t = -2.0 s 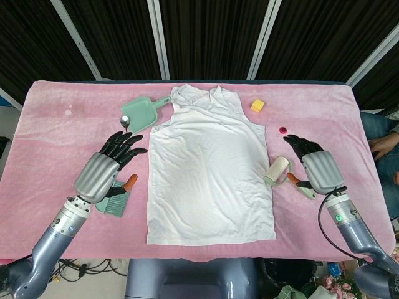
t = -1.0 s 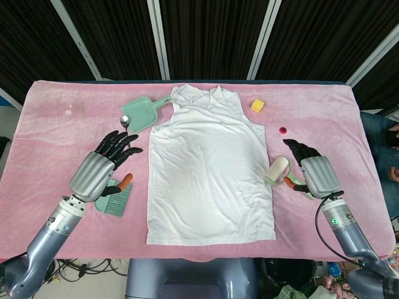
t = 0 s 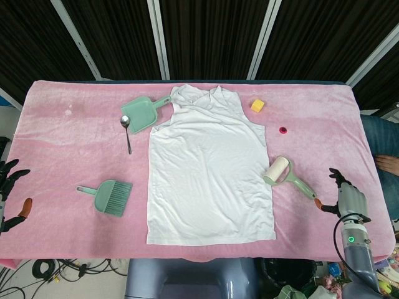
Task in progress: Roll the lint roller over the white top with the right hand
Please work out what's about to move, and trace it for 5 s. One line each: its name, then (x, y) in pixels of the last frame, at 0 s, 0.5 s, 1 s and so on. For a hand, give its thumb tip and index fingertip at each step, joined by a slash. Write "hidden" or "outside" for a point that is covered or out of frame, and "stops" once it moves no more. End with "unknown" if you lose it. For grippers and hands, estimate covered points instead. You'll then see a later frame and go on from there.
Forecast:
green lint roller: (286, 176) (286, 176) (286, 176) (286, 176) (286, 176) (286, 176) (286, 175) (287, 172) (283, 169) (264, 169) (245, 169)
left robot hand: (30, 199)/(31, 171) (30, 204)/(31, 176) (31, 206)/(32, 179) (31, 205)/(31, 178) (31, 205)/(31, 178) (30, 204)/(31, 178) (29, 205)/(29, 178) stops
right robot hand: (315, 199)/(329, 169) (308, 194)/(318, 174) (301, 189)/(307, 176) (295, 185)/(300, 174) (293, 183)/(298, 174) (292, 184)/(298, 176) (292, 183)/(297, 177) (293, 180)/(297, 174) (289, 176)/(293, 170) (272, 176)/(274, 168) (253, 176)/(255, 168)

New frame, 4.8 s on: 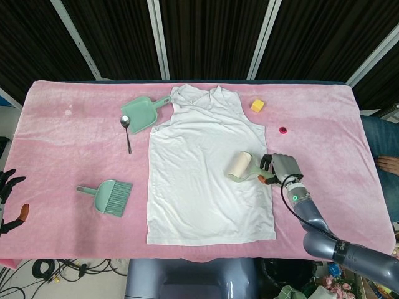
green lint roller: (250, 169) (237, 169) (220, 168) (216, 168) (235, 171) (255, 176) (246, 177) (225, 175) (210, 174) (211, 174) (235, 178)
right robot hand: (259, 176)/(261, 168) (244, 176)/(246, 168) (228, 174)/(229, 166) (226, 174)/(226, 166) (246, 178)/(246, 169) (265, 183)/(265, 173) (255, 183)/(254, 173) (234, 181)/(232, 171) (220, 181)/(217, 170) (222, 181)/(219, 171) (247, 185)/(244, 174)

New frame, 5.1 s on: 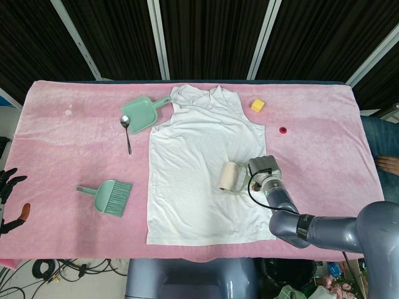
green lint roller: (241, 179) (257, 182) (240, 181) (213, 181) (225, 182) (244, 184) (266, 189) (263, 182) (279, 164) (294, 164) (295, 167)
right robot hand: (252, 186)/(250, 175) (267, 189)/(266, 177) (248, 188)/(245, 175) (222, 188)/(219, 174) (234, 189)/(230, 175) (253, 189)/(249, 175) (276, 193)/(273, 179) (273, 188)/(270, 175) (292, 173)/(291, 162) (302, 173)/(304, 163) (304, 175)/(303, 161)

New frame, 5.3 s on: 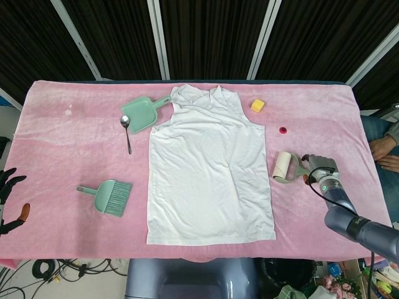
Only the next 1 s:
right robot hand: (304, 176)/(302, 159) (309, 172)/(308, 144) (319, 191)/(318, 155)

